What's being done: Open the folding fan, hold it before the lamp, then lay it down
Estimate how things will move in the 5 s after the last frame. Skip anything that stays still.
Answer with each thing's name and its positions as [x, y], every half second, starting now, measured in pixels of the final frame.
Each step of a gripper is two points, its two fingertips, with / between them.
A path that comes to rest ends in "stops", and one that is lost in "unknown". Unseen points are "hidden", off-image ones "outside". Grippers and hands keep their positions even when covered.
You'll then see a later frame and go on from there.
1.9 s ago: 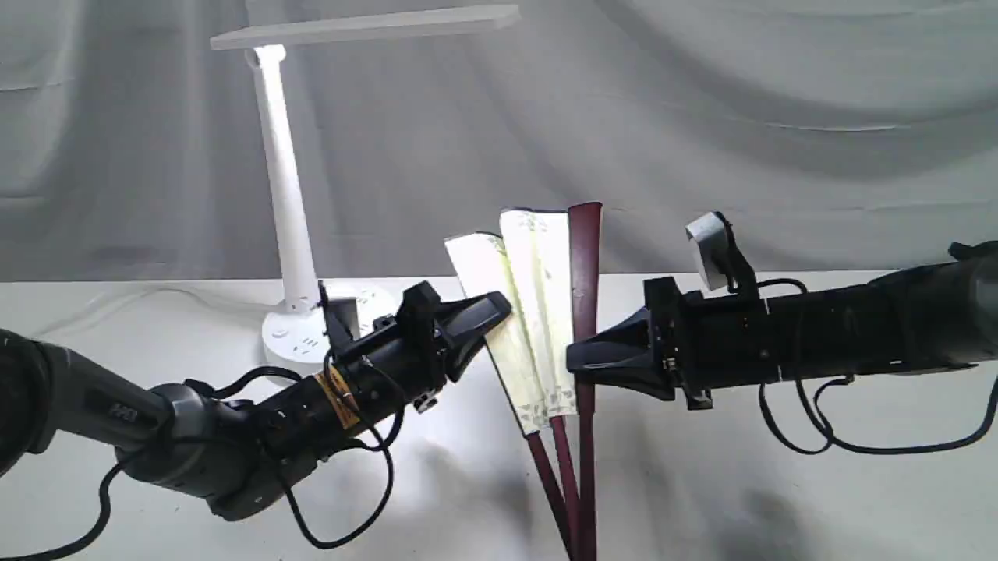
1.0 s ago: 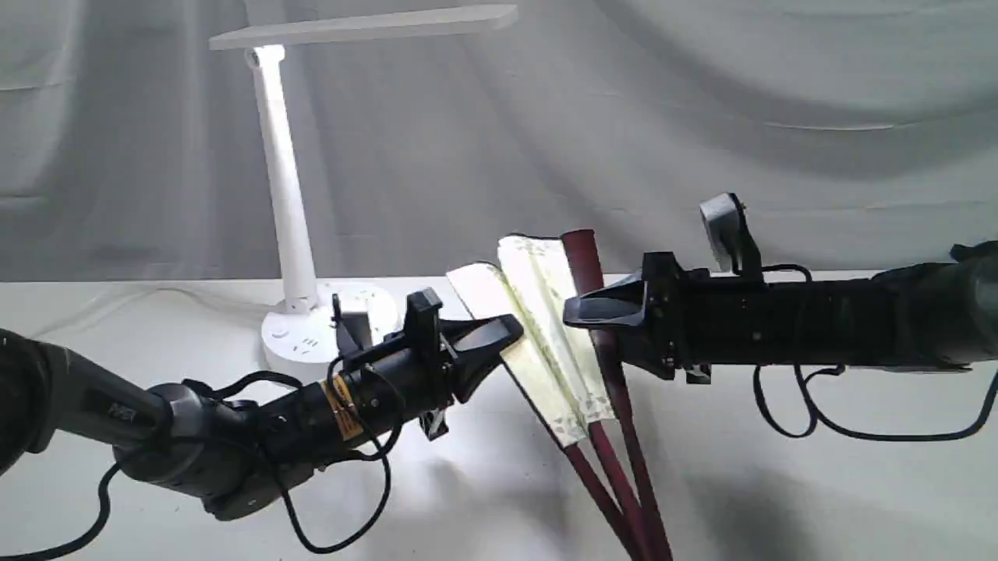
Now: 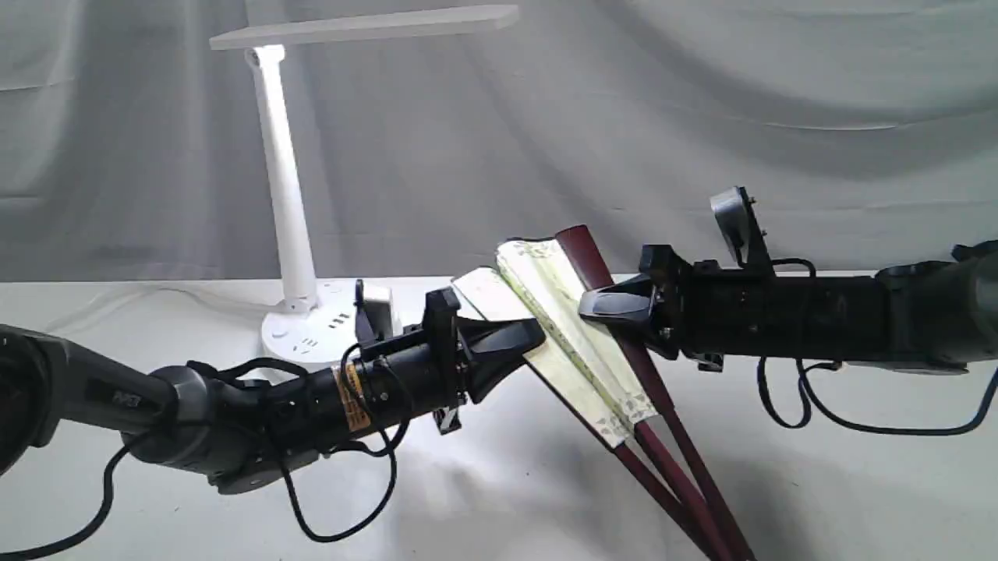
folding paper fan: [597, 371] [599, 365] [625, 341] [667, 313] [702, 290] [712, 282] [703, 273] [704, 274] [704, 268] [715, 269] [725, 273]
robot's left gripper: [545, 335]/[545, 334] [534, 331]/[534, 330] [532, 311]/[532, 310] [527, 292]/[527, 291] [519, 273]/[519, 271] [524, 264]/[524, 263] [498, 253]/[498, 252] [492, 251]/[491, 250] [480, 249]/[480, 247] [482, 249]/[481, 247] [493, 250]/[492, 249]
robot's right gripper: [578, 306]/[586, 316] [598, 298]/[601, 302] [678, 275]/[681, 280] [781, 264]/[783, 270] [863, 260]/[864, 266] [887, 279]/[887, 286] [880, 280]/[880, 287] [886, 299]/[886, 307] [910, 300]/[910, 309] [938, 320]/[937, 329] [976, 349]/[975, 360]

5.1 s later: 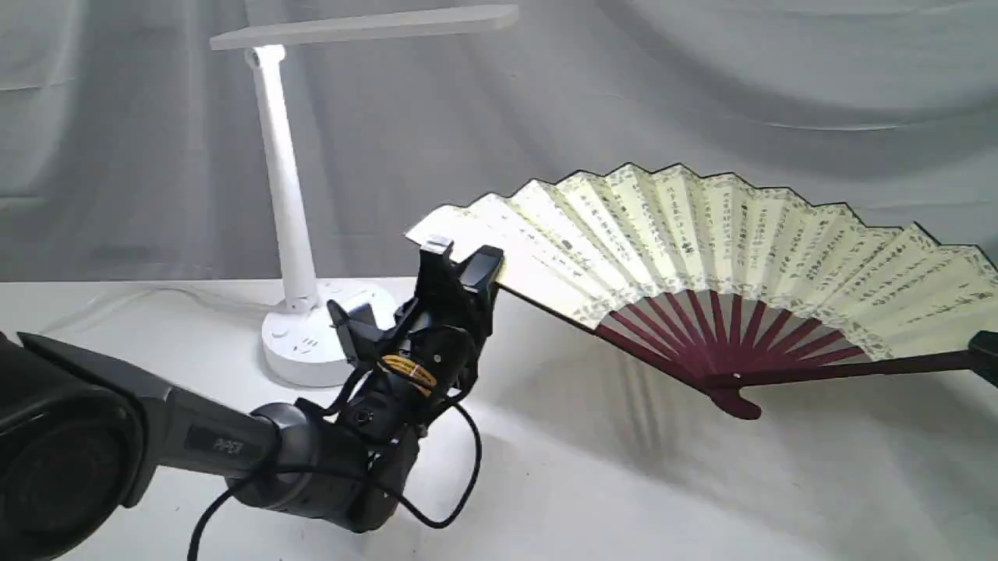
folding paper fan: [727, 274] [723, 272] [706, 269] [704, 261] [702, 235] [694, 219] [652, 217] [600, 219] [556, 215] [527, 192] [521, 143]
robot's left gripper: [493, 250]/[492, 249] [489, 250]/[489, 248] [468, 259]/[467, 257] [463, 260]/[462, 257] [462, 240]/[460, 236] [445, 222]/[443, 218] [390, 238]/[387, 232] [334, 244]/[330, 237] [289, 226]/[286, 218] [256, 229]/[251, 221] [241, 207]/[236, 200]
robot's right gripper: [976, 349]/[975, 360] [971, 339]/[970, 350] [953, 335]/[952, 346] [953, 334]/[952, 345] [965, 299]/[964, 310] [969, 271]/[968, 283] [916, 262]/[915, 274] [875, 257]/[873, 269] [833, 259]/[832, 272] [805, 220]/[804, 232] [814, 164]/[813, 176]

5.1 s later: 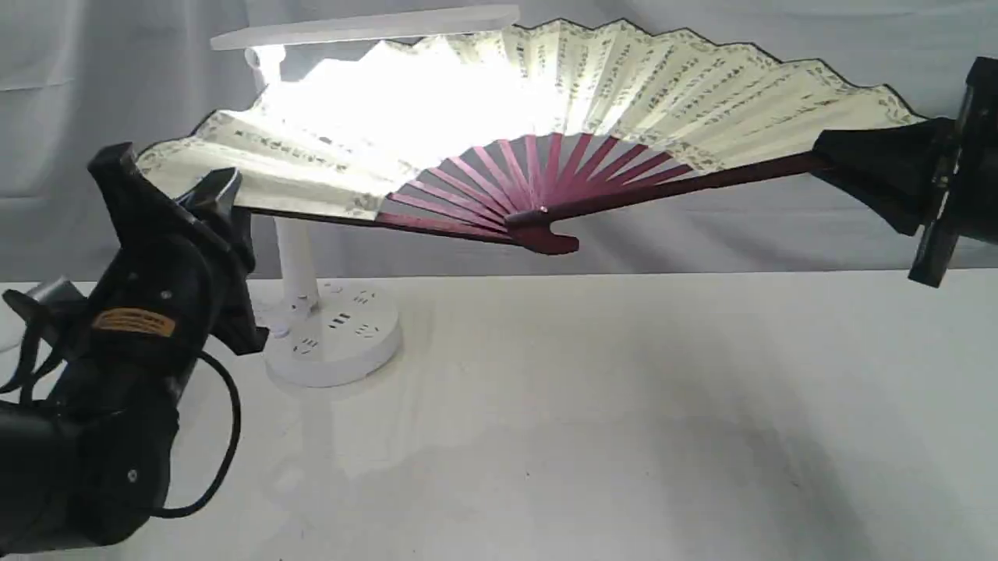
folding paper fan: [521, 132] [518, 126] [518, 125] [517, 128] [517, 132] [516, 136] [516, 136] [519, 141] [524, 151] [538, 205] [579, 267]
robot's left gripper: [234, 189]/[229, 182] [225, 169]/[221, 163] [226, 167]/[222, 161] [230, 171]/[226, 165] [222, 164]/[219, 158] [225, 173]/[222, 167] [225, 173]/[222, 167] [225, 173]/[222, 167] [232, 193]/[229, 186] [248, 221]/[246, 215] [302, 282]/[301, 279]
robot's right gripper: [818, 151]/[816, 164] [816, 137]/[814, 150] [816, 137]/[814, 150] [816, 137]/[814, 150] [815, 135]/[813, 149] [815, 137]/[813, 151] [815, 138]/[813, 152] [815, 138]/[813, 152] [813, 145]/[811, 158] [807, 208]/[807, 221] [840, 271]/[842, 284]

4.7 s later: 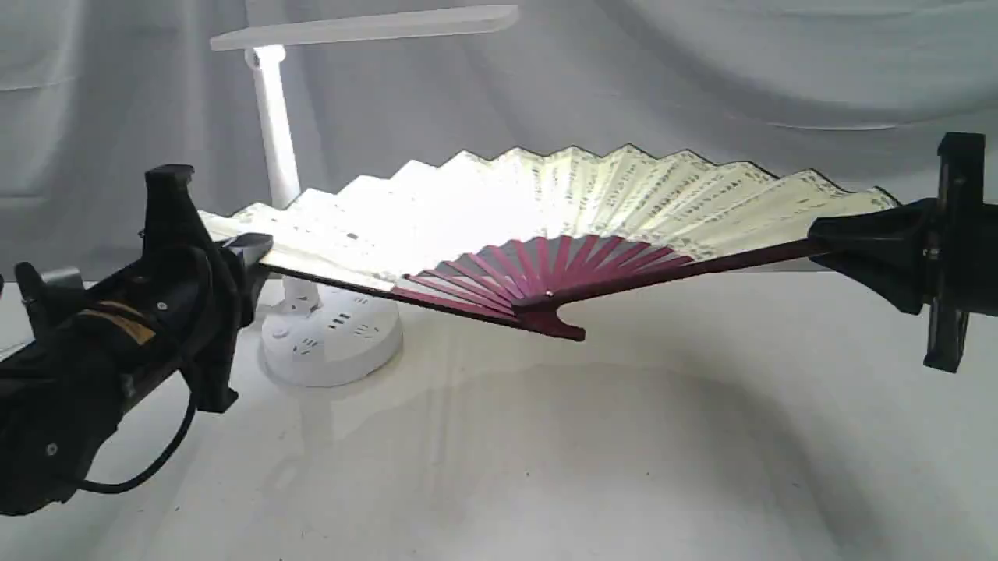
folding paper fan: [550, 235] [597, 289] [647, 330] [688, 343] [709, 351] [719, 371] [733, 384] [743, 393] [738, 383] [745, 399] [745, 399]
robot's left gripper: [269, 248]/[268, 244] [330, 310]/[329, 307] [378, 358]/[378, 356] [425, 360]/[424, 357] [455, 345]/[455, 343] [454, 368]/[454, 363] [439, 367]/[438, 343] [459, 344]/[455, 301] [477, 343]/[473, 298] [494, 349]/[501, 304] [480, 395]/[505, 357]
robot's right gripper: [810, 237]/[811, 250] [869, 306]/[871, 319] [892, 339]/[896, 352] [934, 355]/[940, 370] outside [976, 424]/[981, 440] [985, 436]/[990, 453] outside outside outside [992, 421]/outside

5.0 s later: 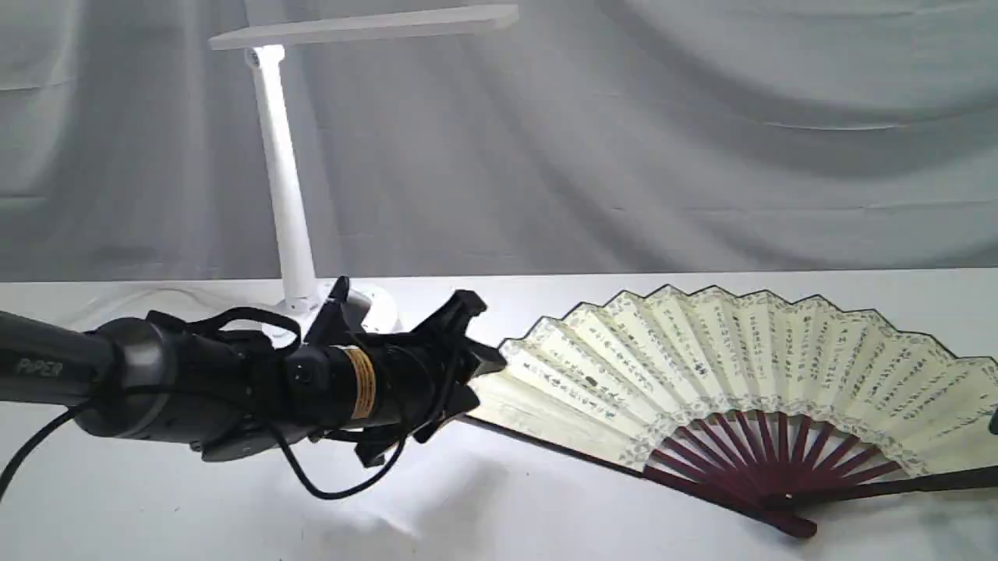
robot's left gripper: [480, 395]/[505, 357] [384, 373]/[410, 350] [268, 338]/[269, 338] [239, 347]/[239, 347] [148, 416]/[149, 416] [86, 484]/[87, 484] [87, 483]/[87, 483] [81, 479]/[81, 479] [58, 429]/[58, 429] outside outside
robot's right gripper: [992, 421]/outside [869, 440]/[918, 460] [844, 451]/[895, 461] [854, 459]/[874, 461] [868, 458]/[889, 457] [910, 461]/[910, 461] [955, 454]/[955, 454] [935, 455]/[935, 455] [948, 434]/[948, 434] [993, 317]/[993, 317] outside

